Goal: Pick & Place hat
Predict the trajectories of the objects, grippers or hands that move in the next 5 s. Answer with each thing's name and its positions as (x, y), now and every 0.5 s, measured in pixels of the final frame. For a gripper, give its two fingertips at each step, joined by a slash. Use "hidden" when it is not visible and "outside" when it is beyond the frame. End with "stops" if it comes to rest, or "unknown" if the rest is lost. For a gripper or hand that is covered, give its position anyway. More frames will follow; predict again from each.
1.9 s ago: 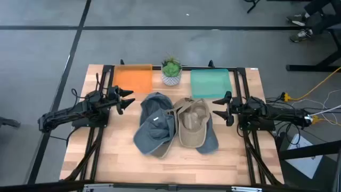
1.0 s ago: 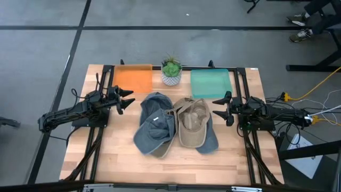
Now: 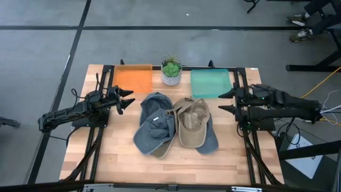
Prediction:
tan baseball cap: (192, 122) (192, 122) (192, 122) (192, 122) (192, 122) (192, 122) (192, 122) (192, 122) (190, 118) (183, 108) (173, 95)
robot's right gripper: (217, 107)/(217, 98) (200, 106)/(200, 96) (180, 111)/(181, 101) (174, 116)/(175, 107) (189, 110)/(188, 100) (189, 112)/(187, 102) (188, 109)/(187, 100) (188, 102)/(188, 102) (184, 98)/(184, 98) (177, 86)/(177, 85) (176, 76)/(176, 75)

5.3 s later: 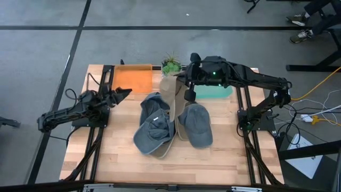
tan baseball cap: (173, 94) (172, 91) (172, 95) (173, 91) (173, 87) (174, 87) (174, 89) (173, 93) (175, 94) (164, 100) (150, 105)
robot's left gripper: (133, 90)/(130, 94) (134, 85)/(132, 91) (147, 82)/(143, 90) (155, 78)/(153, 89) (161, 74)/(160, 87) (164, 69)/(166, 83) (166, 74)/(167, 85) (168, 82)/(168, 83) (167, 87)/(167, 88) (153, 96)/(153, 97) (141, 106)/(141, 106)
robot's right gripper: (174, 77)/(174, 76) (173, 76)/(173, 76) (176, 78)/(176, 77) (178, 79)/(178, 78) (177, 70)/(177, 69) (176, 71)/(176, 70) (176, 71)/(176, 70) (176, 73)/(176, 72) (180, 74)/(181, 70) (183, 81)/(186, 74) (183, 81)/(186, 74)

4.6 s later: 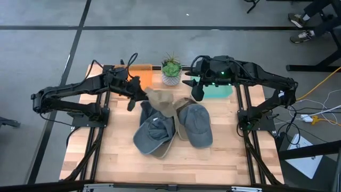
tan baseball cap: (161, 101) (148, 106) (138, 102) (139, 71) (131, 63) (130, 78) (132, 76) (134, 77) stops
robot's left gripper: (150, 98)/(150, 99) (140, 107)/(140, 107) (143, 88)/(143, 88) (136, 66)/(135, 66) (127, 57)/(127, 57) (128, 62)/(128, 62) (134, 62)/(134, 62) (132, 61)/(132, 61) (130, 70)/(130, 70) (126, 71)/(126, 71) (125, 72)/(126, 72)

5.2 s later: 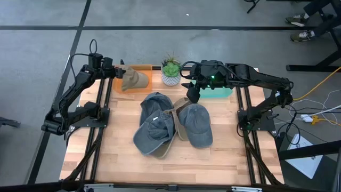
tan baseball cap: (133, 79) (131, 77) (126, 76) (127, 78) (133, 78) (134, 78) (132, 78) (130, 78) stops
robot's left gripper: (125, 71)/(126, 71) (124, 69)/(128, 69) (124, 65)/(126, 64) (124, 69)/(124, 69) (133, 68)/(133, 68) (131, 73)/(131, 73) (123, 74)/(124, 74) (121, 73)/(125, 74) (121, 75)/(127, 76) (123, 76)/(128, 76) (124, 83)/(127, 84)

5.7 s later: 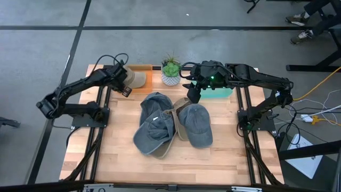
blue cap with white tag: (155, 131) (155, 131) (155, 131) (155, 131) (155, 131) (155, 131) (155, 131) (155, 130) (158, 121) (159, 102) (155, 103)
robot's left gripper: (123, 89)/(123, 89) (124, 87)/(124, 87) (141, 89)/(141, 91) (151, 101)/(149, 108) (160, 113)/(158, 119) (164, 121)/(162, 126) (169, 118)/(168, 123) (169, 114)/(170, 116) (166, 105)/(166, 106) (149, 92)/(149, 93) (143, 95)/(142, 96)
robot's right gripper: (183, 85)/(187, 78) (184, 83)/(187, 76) (183, 87)/(186, 81) (186, 106)/(188, 99) (193, 117)/(194, 110) (201, 122)/(202, 115) (198, 121)/(200, 114) (196, 120)/(198, 113) (186, 116)/(188, 109) (178, 107)/(180, 99) (168, 107)/(168, 99)

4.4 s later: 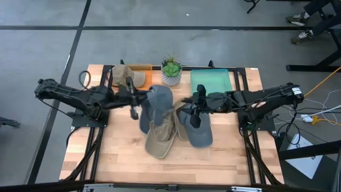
blue cap with white tag: (159, 102) (155, 103) (152, 104) (152, 110) (150, 109) (153, 110) (178, 119) (191, 124) (189, 117) (195, 103) (206, 85)
robot's left gripper: (152, 93)/(152, 93) (143, 96)/(143, 97) (146, 92)/(146, 93) (146, 93)/(146, 93) (147, 93)/(147, 94) (148, 92)/(148, 93) (149, 86)/(150, 89) (151, 92)/(152, 97) (167, 99)/(168, 104) (172, 105)/(173, 110) (172, 102)/(173, 107)
robot's right gripper: (180, 108)/(182, 101) (169, 108)/(169, 100) (167, 106)/(167, 97) (166, 103)/(167, 95) (162, 106)/(162, 99) (169, 109)/(168, 107) (188, 122)/(188, 121) (193, 123)/(192, 122) (189, 113)/(189, 113) (201, 94)/(202, 93) (213, 73)/(214, 72)

